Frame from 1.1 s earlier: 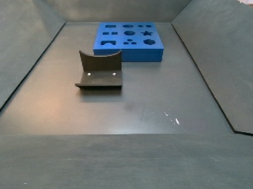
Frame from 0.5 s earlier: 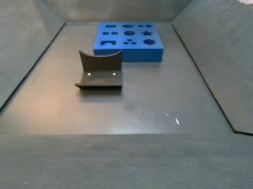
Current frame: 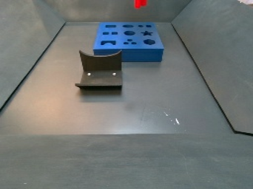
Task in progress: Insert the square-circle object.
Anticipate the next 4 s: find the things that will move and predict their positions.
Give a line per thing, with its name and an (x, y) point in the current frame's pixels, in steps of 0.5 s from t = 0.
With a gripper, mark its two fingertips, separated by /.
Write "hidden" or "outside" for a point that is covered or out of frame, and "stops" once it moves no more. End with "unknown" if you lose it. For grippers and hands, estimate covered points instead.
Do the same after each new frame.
red square-circle peg: (141, 1) (145, 4) (148, 7) (149, 10) (148, 12) (147, 12) (146, 15) (147, 19) (147, 23)
robot gripper: outside outside (152, 5)/(151, 3) (151, 6)/(150, 5) (149, 9)/(148, 7) (149, 10)/(148, 8) (147, 13)/(146, 11) (147, 18)/(147, 16) (148, 22)/(147, 20)

